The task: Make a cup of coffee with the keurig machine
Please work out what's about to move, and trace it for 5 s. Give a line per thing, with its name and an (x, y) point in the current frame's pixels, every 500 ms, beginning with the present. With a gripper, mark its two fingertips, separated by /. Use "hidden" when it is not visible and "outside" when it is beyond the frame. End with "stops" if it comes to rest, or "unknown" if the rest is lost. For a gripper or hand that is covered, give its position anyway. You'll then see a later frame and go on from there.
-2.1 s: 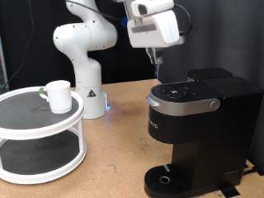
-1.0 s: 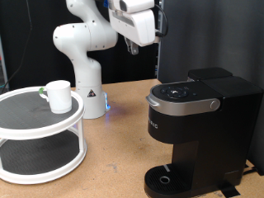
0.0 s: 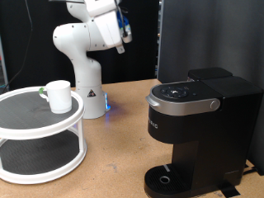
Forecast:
gripper: (131, 55)/(131, 55) (118, 49)/(118, 48) (109, 43)/(109, 43) (95, 38)/(95, 38) (90, 36)/(90, 36) (85, 41)/(85, 41) (78, 46)/(78, 46) (74, 44)/(74, 44) (64, 40)/(64, 40) (58, 37)/(58, 37) (48, 38)/(48, 38)

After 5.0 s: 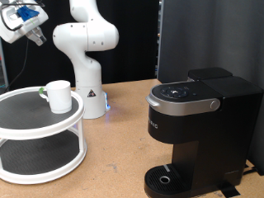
gripper: (48, 38)/(48, 38) (43, 44)/(43, 44) (38, 44)/(38, 44) (36, 45)/(36, 45) (38, 51)/(38, 51) (40, 59)/(40, 59) (40, 67)/(40, 67) (42, 72)/(42, 72) (41, 77)/(45, 74) (35, 83)/(47, 75) (34, 87)/(48, 78)

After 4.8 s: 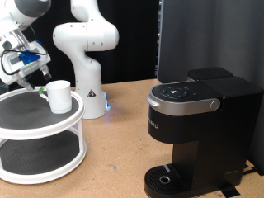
white mug with green tape on handle: (58, 97) (58, 97) (58, 97) (58, 97) (60, 92) (63, 82) (65, 64) (73, 65) (87, 70) (100, 79) (104, 86)
gripper: (34, 85)/(48, 76) (34, 92)/(48, 82) (35, 96)/(49, 86) (40, 96)/(50, 88) (44, 94)/(47, 91) (46, 93)/(47, 92) (51, 72)/(52, 71) (52, 61)/(53, 60) (62, 62)/(64, 61) (78, 68)/(80, 67) (91, 79)/(93, 78)

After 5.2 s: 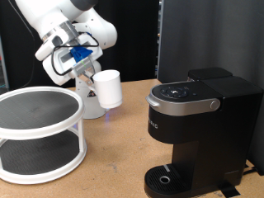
white mug with green tape on handle: (106, 89) (110, 104) (112, 117) (113, 129) (114, 140) (118, 144) (121, 146) (126, 147) (134, 149) (144, 151) (152, 154)
gripper: (93, 81)/(94, 80) (94, 87)/(95, 86) (99, 101)/(100, 100) (101, 113)/(102, 111) (100, 126)/(101, 125) (103, 135)/(104, 133) (106, 137)/(107, 136) (110, 139)/(111, 137) (115, 140)/(116, 138) (124, 141)/(125, 140) (133, 143)/(134, 142)

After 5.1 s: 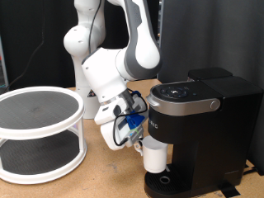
white mug with green tape on handle: (154, 154) (158, 157) (160, 159) (162, 166) stops
gripper: (135, 144)/(136, 142) (142, 146)/(143, 144) (145, 148)/(146, 147) (147, 150)/(148, 149) (146, 153)/(150, 148) (144, 156)/(152, 141) (139, 141)/(147, 126) (125, 127)/(134, 113) (127, 123)/(135, 108) (128, 105)/(136, 91) (126, 81)/(135, 68)

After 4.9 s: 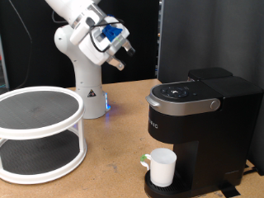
gripper: (127, 86)/(136, 73) (123, 63)/(132, 52) (123, 60)/(131, 48) (133, 54)/(139, 44) (139, 54)/(143, 43) (146, 42)/(144, 34) (160, 45)/(158, 35) (163, 48)/(155, 39) (172, 49)/(162, 42) (177, 53)/(165, 46) (181, 61)/(165, 53)

